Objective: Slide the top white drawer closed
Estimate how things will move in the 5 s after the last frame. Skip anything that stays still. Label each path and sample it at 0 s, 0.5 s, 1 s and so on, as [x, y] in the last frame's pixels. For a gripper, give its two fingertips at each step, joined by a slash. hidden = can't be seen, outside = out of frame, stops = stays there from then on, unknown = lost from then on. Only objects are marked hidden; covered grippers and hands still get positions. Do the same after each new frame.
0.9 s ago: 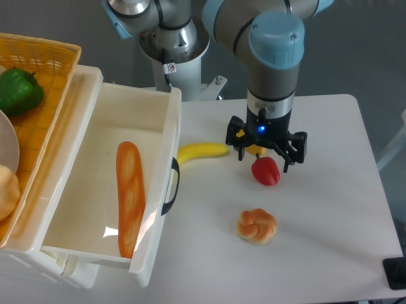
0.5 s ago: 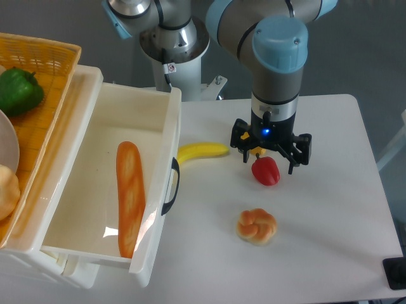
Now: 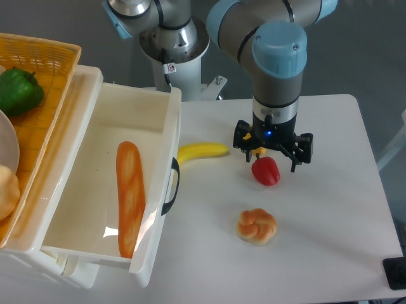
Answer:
white drawer with black handle: [114, 180] [114, 180] [114, 180] [114, 180] [114, 180] [114, 180] [114, 180] [114, 180] [109, 179] [102, 178] [92, 177]
orange-brown baguette: [130, 198] [130, 198] [130, 198] [130, 198] [130, 198] [130, 198] [130, 198] [130, 198] [125, 197] [118, 196] [107, 195]
gripper: [291, 169]/[250, 159] [298, 164]/[257, 162] [283, 178]/[243, 176] [268, 189]/[229, 188] [248, 201]/[211, 198] [235, 206]/[199, 202] [228, 206]/[192, 201] [226, 205]/[189, 200] [222, 204]/[186, 199] [214, 204]/[177, 198] [204, 205]/[167, 198]

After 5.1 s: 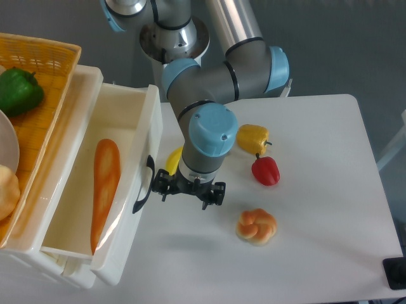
white drawer with black handle: [91, 177] [78, 175] [65, 173] [56, 172] [54, 171] stops
orange-brown baguette: [105, 194] [91, 193] [77, 191] [67, 189] hidden hidden hidden hidden hidden hidden hidden
gripper: [202, 206]/[165, 198] [186, 207]/[150, 198] [173, 208]/[137, 197] [163, 206]/[127, 194] [162, 205]/[126, 193] [161, 205]/[125, 192] [161, 204]/[124, 192] [158, 204]/[122, 191] [159, 204]/[122, 191] [161, 204]/[124, 191] [190, 203]/[152, 191]

